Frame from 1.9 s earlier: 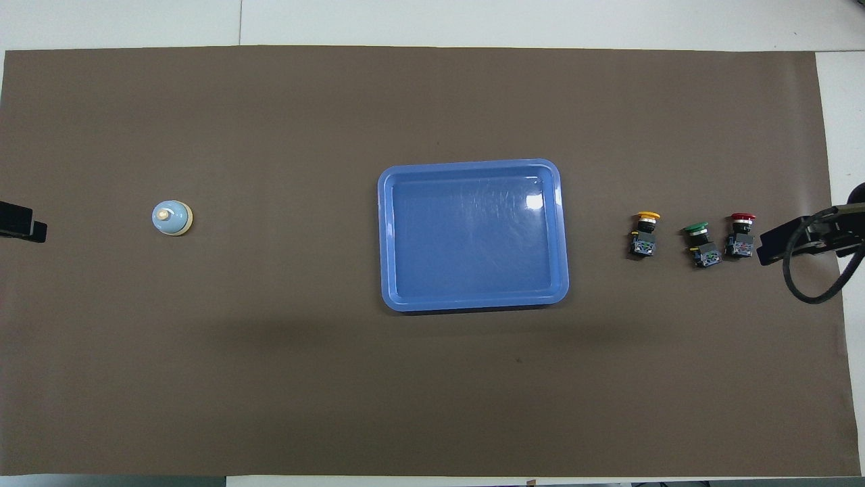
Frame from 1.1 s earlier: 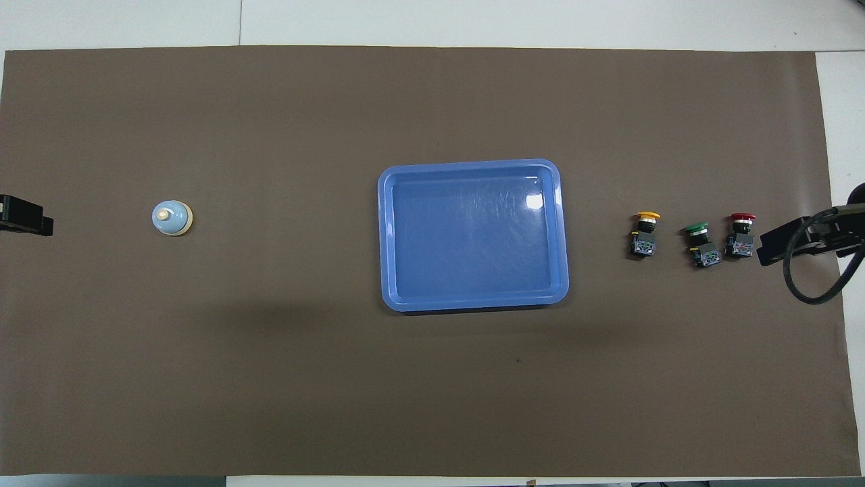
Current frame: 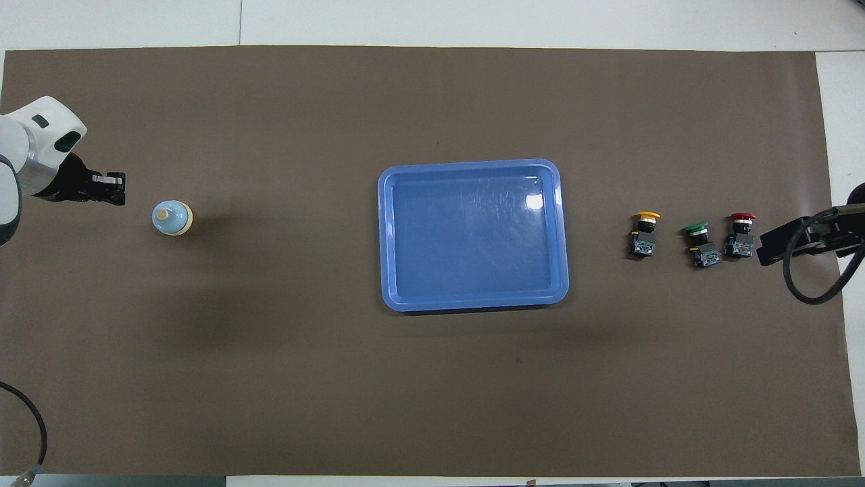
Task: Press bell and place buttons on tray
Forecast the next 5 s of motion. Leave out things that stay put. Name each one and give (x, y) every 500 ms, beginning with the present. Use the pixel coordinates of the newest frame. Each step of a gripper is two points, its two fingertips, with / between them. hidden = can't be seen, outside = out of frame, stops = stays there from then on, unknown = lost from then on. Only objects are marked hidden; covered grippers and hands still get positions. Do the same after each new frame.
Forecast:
red push button: (741, 235) (741, 235) (741, 235) (741, 235) (741, 235) (741, 235) (741, 235) (740, 235) (705, 216) hidden hidden
robot's left gripper: (116, 196)/(115, 196) (140, 201)/(140, 201) (158, 209)/(157, 209) (158, 210)/(158, 210) (103, 202)/(103, 202) (63, 206)/(13, 211) (70, 209)/outside stops
robot's right gripper: (836, 248)/(765, 256) (836, 248)/(765, 256) (836, 248)/(765, 256) (831, 238)/(760, 246) (823, 223)/(760, 228) (783, 220)/(733, 219) (771, 231)/(729, 229) (752, 230)/(731, 230) (731, 208)/(711, 212) (606, 201)/(584, 207) (456, 248)/(434, 254)

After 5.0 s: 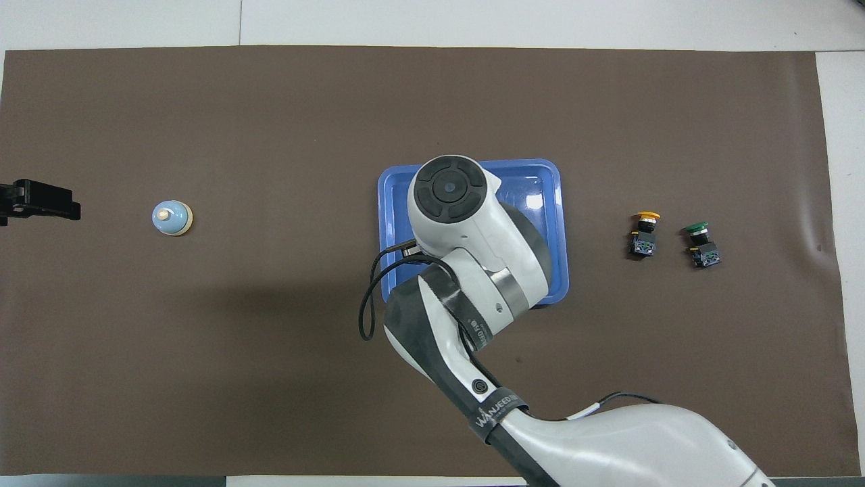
robot's right gripper: (457, 248)/(436, 254) (437, 243)/(416, 249) (431, 244)/(410, 247) (447, 228)/(408, 232) (528, 209)/(476, 209) (664, 213)/(614, 210) (674, 234)/(627, 231) (659, 240)/(629, 239) (626, 222)/(604, 224) (486, 242)/(464, 245) (486, 233)/(465, 236)

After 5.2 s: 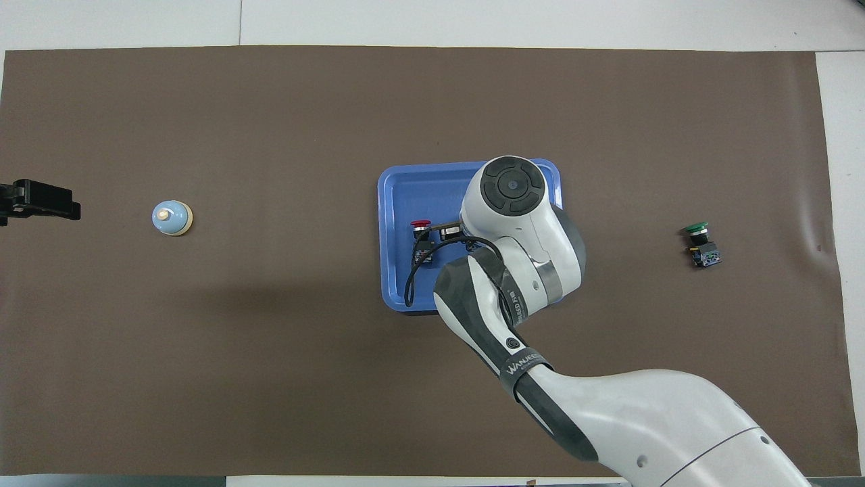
robot's right gripper: (485, 234)/(462, 237) (527, 223)/(478, 229) (688, 211)/(640, 225) (729, 214)/(684, 232) (725, 231)/(683, 248) (712, 242)/(692, 250) (668, 221)/(648, 229) (554, 225)/(532, 229) (539, 226)/(518, 229) (542, 224)/(507, 230) (589, 221)/(537, 226)

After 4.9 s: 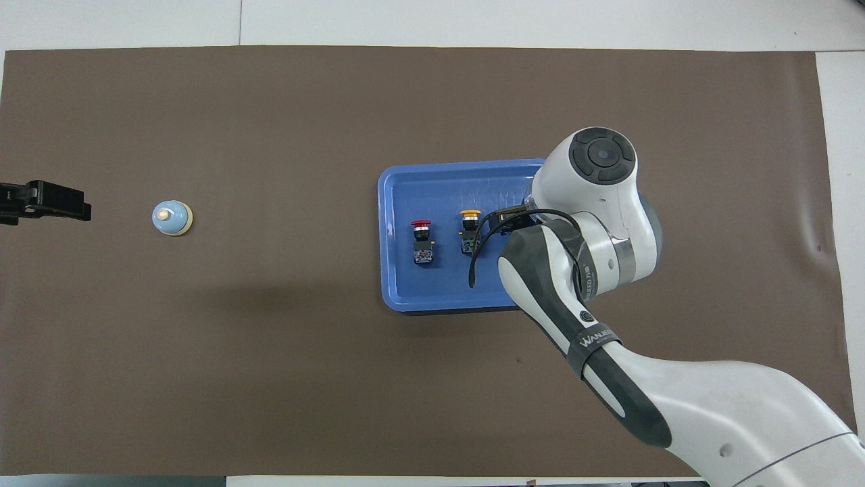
robot's left gripper: (78, 211)/(11, 216) (73, 216)/(56, 217) (111, 209)/(110, 209) (126, 205)/(126, 205) (141, 207)/(140, 207) (156, 210)/(156, 210) (150, 212)/(150, 212) (64, 191)/(51, 193) (47, 220)/outside (53, 226)/outside (56, 230)/outside
robot's right gripper: (561, 220)/(513, 226) (694, 251)/(632, 253) (745, 254)/(679, 258) (758, 238)/(691, 242) (774, 239)/(705, 243) (801, 243)/(730, 243) (840, 246)/(767, 244) stops

